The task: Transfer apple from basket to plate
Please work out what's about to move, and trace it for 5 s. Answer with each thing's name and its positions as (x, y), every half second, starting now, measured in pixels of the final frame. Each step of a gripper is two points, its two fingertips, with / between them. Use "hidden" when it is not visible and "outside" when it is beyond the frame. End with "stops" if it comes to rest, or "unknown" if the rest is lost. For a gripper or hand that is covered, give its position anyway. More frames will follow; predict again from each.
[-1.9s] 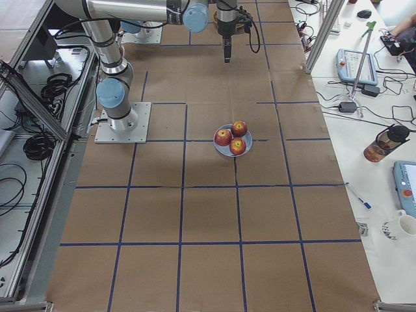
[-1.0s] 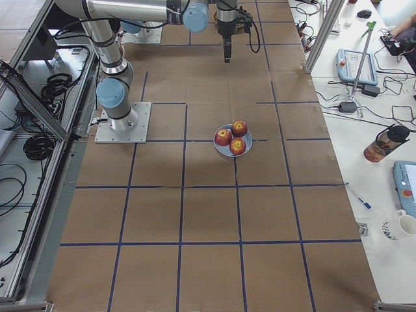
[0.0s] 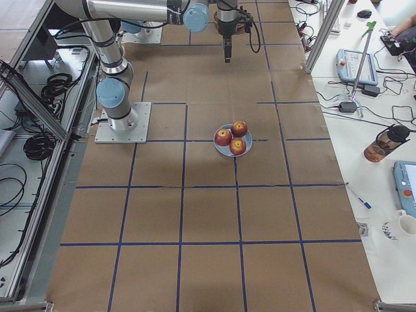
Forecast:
red-yellow apple: hidden hidden hidden hidden hidden hidden hidden hidden hidden (236, 37) (234, 53)
robot's left gripper: outside/(208, 8) (219, 11)/(215, 19) (227, 12)/(222, 19) (231, 14)/(225, 21) (232, 15)/(226, 22) (234, 17)/(227, 24) (234, 20)/(228, 25) (234, 21)/(229, 25) (237, 22)/(233, 27) (237, 41)/(235, 47) (234, 60)/(233, 66)

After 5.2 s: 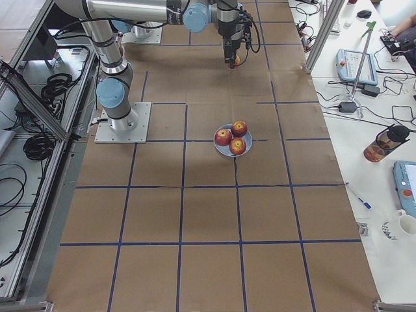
red-yellow apple: (233, 61) (233, 63) (233, 65) (233, 66) (233, 66) (233, 66) (233, 66) (233, 66) (234, 66) (237, 63) (238, 69)
robot's left gripper: (232, 63)/(232, 69) (232, 65)/(232, 72) (232, 63)/(231, 72) (232, 42)/(232, 52) outside/(224, 6) outside outside outside stops
robot's right gripper: (227, 50)/(227, 63) (227, 50)/(227, 63) (227, 50)/(227, 63) (227, 49)/(227, 62) (227, 48)/(228, 61) (231, 44)/(231, 56) (234, 49)/(233, 60) (235, 60)/(234, 70) (233, 66)/(233, 75) (235, 67)/(235, 73) (240, 66)/(240, 73)

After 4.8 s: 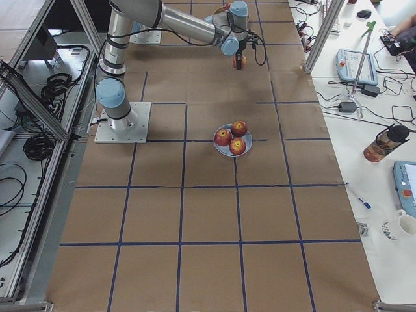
red-yellow apple: (239, 62) (236, 84) (233, 106) (233, 120) (235, 126) stops
robot's right gripper: (240, 64)/(239, 71) (236, 80)/(237, 88) (228, 109)/(231, 118) (233, 123)/(237, 132) (234, 127)/(238, 136) (233, 129)/(237, 138) (232, 127)/(237, 140) (236, 122)/(242, 136) (243, 101)/(250, 115) (239, 67)/(242, 81) (227, 47)/(227, 60)

